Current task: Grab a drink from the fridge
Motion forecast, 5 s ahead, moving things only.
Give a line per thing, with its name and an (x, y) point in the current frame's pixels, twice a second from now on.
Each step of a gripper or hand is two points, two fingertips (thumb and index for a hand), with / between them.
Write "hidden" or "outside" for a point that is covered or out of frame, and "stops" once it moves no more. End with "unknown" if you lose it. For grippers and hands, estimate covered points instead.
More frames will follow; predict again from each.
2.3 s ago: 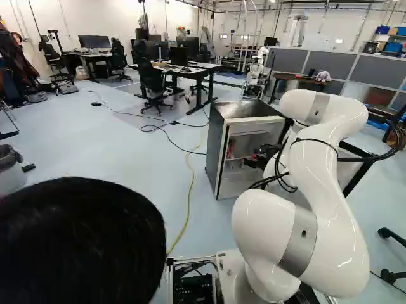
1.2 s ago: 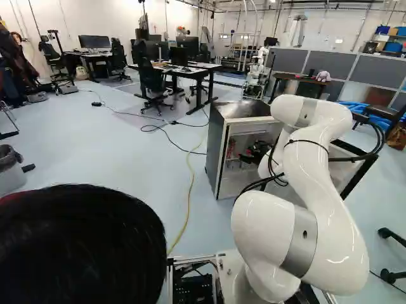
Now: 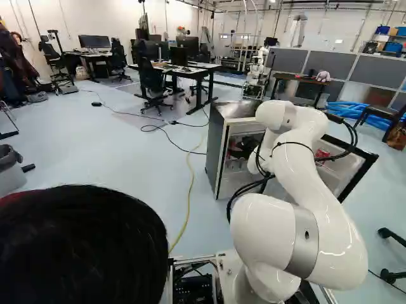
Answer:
red soda can: (230, 150) (230, 150) (230, 150) (230, 150) (230, 150) (230, 150) (230, 150) (230, 150) (232, 151) (236, 152) (244, 152)
human hand on the left: outside outside outside outside outside outside outside outside outside (112, 260)/(124, 251) (84, 274)/(102, 268)
human hand on the right: outside outside outside outside outside outside outside outside (128, 265)/(141, 257) (119, 265)/(133, 263) (89, 283)/(104, 283)
robot's right gripper: (226, 149)/(235, 145) (225, 150)/(233, 146) (224, 151)/(232, 147) (223, 150)/(231, 146) (224, 149)/(230, 146) (224, 149)/(229, 147) (225, 150)/(230, 148) (227, 150)/(231, 148) (230, 149)/(235, 148) (236, 149)/(241, 148) (242, 149)/(248, 148)

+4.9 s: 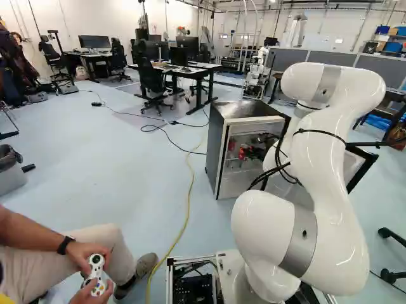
red soda can: (242, 153) (251, 152) (257, 150) (261, 145) (263, 141) (264, 137) (265, 133) (265, 125) (264, 117) (263, 110) (261, 105)
human hand on the left: (89, 273)/(107, 265) (67, 278)/(87, 275) (63, 276)/(82, 275) (66, 277)/(82, 274) (67, 276)/(82, 275) stops
human hand on the right: (95, 281)/(109, 281) (72, 291)/(88, 289) (66, 292)/(84, 289) (65, 291)/(84, 289) (65, 289)/(84, 289) stops
robot's right gripper: (240, 149)/(246, 148) (248, 149)/(255, 148) (254, 147)/(262, 147) (258, 142)/(266, 142) (260, 136)/(268, 136) (260, 134)/(268, 133) (261, 129)/(269, 129) (261, 122)/(269, 121) (261, 114)/(268, 113) (259, 106)/(267, 105) (258, 101)/(266, 99)

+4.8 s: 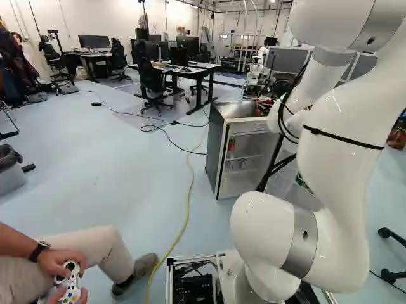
red soda can: (262, 106) (261, 104) (259, 105) (256, 105) (253, 105) (253, 106) (252, 108) stops
human hand on the left: (69, 275)/(82, 274) (69, 275)/(82, 274) (69, 274)/(82, 274) (70, 272)/(82, 274) (70, 269)/(82, 274) (70, 269)/(82, 274) (69, 269)/(82, 273) (69, 270)/(82, 273) (68, 272)/(84, 273) (64, 277)/(84, 274) (58, 283)/(83, 274)
human hand on the right: (64, 288)/(84, 288) (64, 288)/(84, 288) (65, 288)/(84, 288) (66, 287)/(84, 288) (66, 287)/(84, 288) (66, 287)/(84, 288) (67, 288)/(84, 288) (70, 294)/(84, 288) (70, 298)/(84, 288) (70, 298)/(84, 288) (67, 292)/(84, 288)
robot's right gripper: (258, 102)/(266, 101) (258, 99)/(265, 97) (255, 102)/(263, 100) (252, 101)/(259, 99) (249, 102)/(256, 100) (249, 102)/(256, 101) (249, 103)/(256, 102) (249, 104)/(256, 104) (249, 105)/(255, 105) (246, 105)/(258, 105) (244, 107)/(264, 106)

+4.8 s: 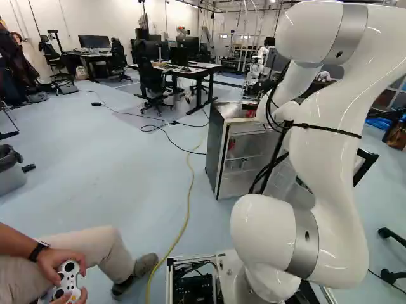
human hand on the right: (69, 295)/(84, 288) (65, 288)/(84, 288) stops
robot's right gripper: (243, 106)/(264, 105) (247, 107)/(269, 107) (260, 109)/(284, 110) (275, 113)/(301, 116) (288, 116)/(315, 120) (299, 118)/(329, 123) (309, 119)/(340, 126) (316, 120)/(347, 127) (319, 125)/(349, 134) (320, 127)/(349, 137) (321, 128)/(348, 140)

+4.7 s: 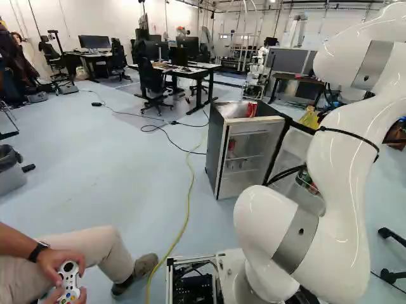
black and white mini fridge door: (313, 172) (313, 172) (313, 172) (313, 172) (313, 172) (313, 172) (313, 172) (311, 173) (308, 174) (305, 175) (301, 176)
robot's right gripper: (320, 128)/(349, 139) (321, 128)/(348, 140) (327, 128)/(354, 140) (327, 131)/(353, 143) (324, 135)/(350, 147) (324, 136)/(350, 148) (325, 137)/(351, 150) (325, 139)/(352, 152) (325, 141)/(353, 155) (324, 143)/(353, 158) (322, 145)/(351, 160)

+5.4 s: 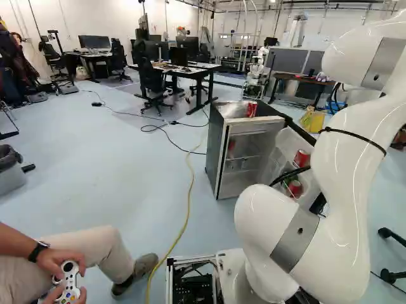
black and white mini fridge door: (298, 176) (291, 177) (287, 177) (282, 177) (277, 177) (272, 176) (268, 175) (264, 174) (261, 173) (258, 171) (256, 170)
human hand on the left: (61, 277)/(82, 274) (62, 277)/(82, 274) (62, 276)/(82, 274) (63, 276)/(82, 274) (64, 276)/(82, 274) (64, 276)/(82, 274) (63, 276)/(81, 274) (53, 278)/(72, 277) outside outside outside
human hand on the right: (62, 288)/(82, 288) (62, 288)/(82, 288) (62, 288)/(82, 288) (62, 289)/(82, 288) (63, 288)/(82, 288) (63, 287)/(82, 288) (63, 288)/(80, 288) (52, 291)/(70, 292) outside outside outside
robot's right gripper: (320, 147)/(349, 162) (314, 147)/(343, 162) (309, 148)/(338, 162) (303, 148)/(332, 163) (297, 149)/(326, 163) (290, 149)/(320, 163) (284, 150)/(313, 163) (277, 150)/(306, 162) (271, 150)/(300, 161) (265, 148)/(294, 159) (260, 146)/(288, 156)

